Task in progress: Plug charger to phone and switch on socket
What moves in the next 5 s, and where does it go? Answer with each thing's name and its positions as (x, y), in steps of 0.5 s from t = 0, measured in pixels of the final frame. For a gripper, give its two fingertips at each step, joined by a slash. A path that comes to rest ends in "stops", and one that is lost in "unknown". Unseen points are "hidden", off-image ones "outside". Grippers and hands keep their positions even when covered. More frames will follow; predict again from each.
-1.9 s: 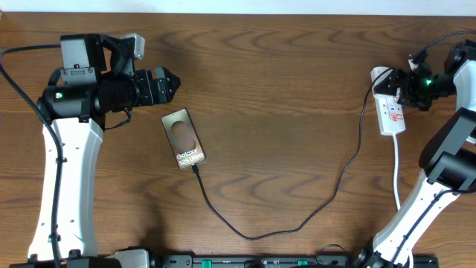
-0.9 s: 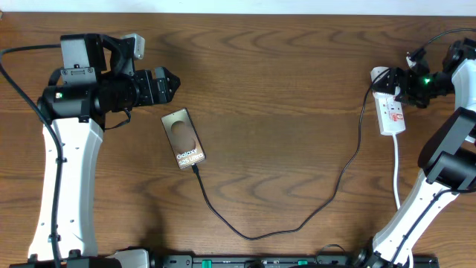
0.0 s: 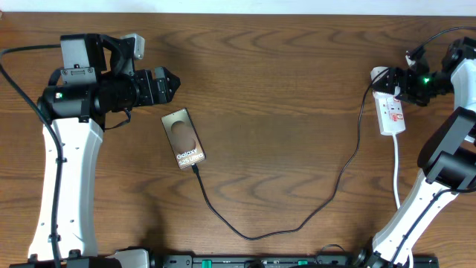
robot's right gripper: (374, 87)/(396, 96) (374, 86)/(396, 97) (373, 86)/(395, 97) (373, 86)/(394, 97) (371, 87)/(393, 98) (371, 87)/(394, 98) (382, 91)/(410, 107) (403, 90)/(436, 106) (419, 81)/(458, 99) (425, 79)/(467, 98) (425, 79)/(467, 98)

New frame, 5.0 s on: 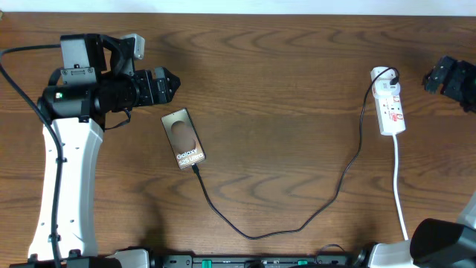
robot's left gripper: (149, 82)/(179, 81) (149, 82)/(179, 81) (149, 82)/(179, 81) (147, 83)/(178, 81) (155, 83)/(189, 102) (153, 118)/(190, 143) (141, 143)/(178, 155) (128, 152)/(162, 152) (124, 153)/(158, 151) stops

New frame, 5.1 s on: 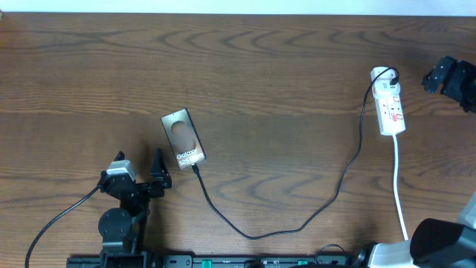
robot's right gripper: (425, 79)/(466, 98) (421, 67)/(462, 85) (359, 60)/(400, 61) (340, 100)/(382, 92) (335, 142)/(376, 134) (335, 154)/(374, 150) stops

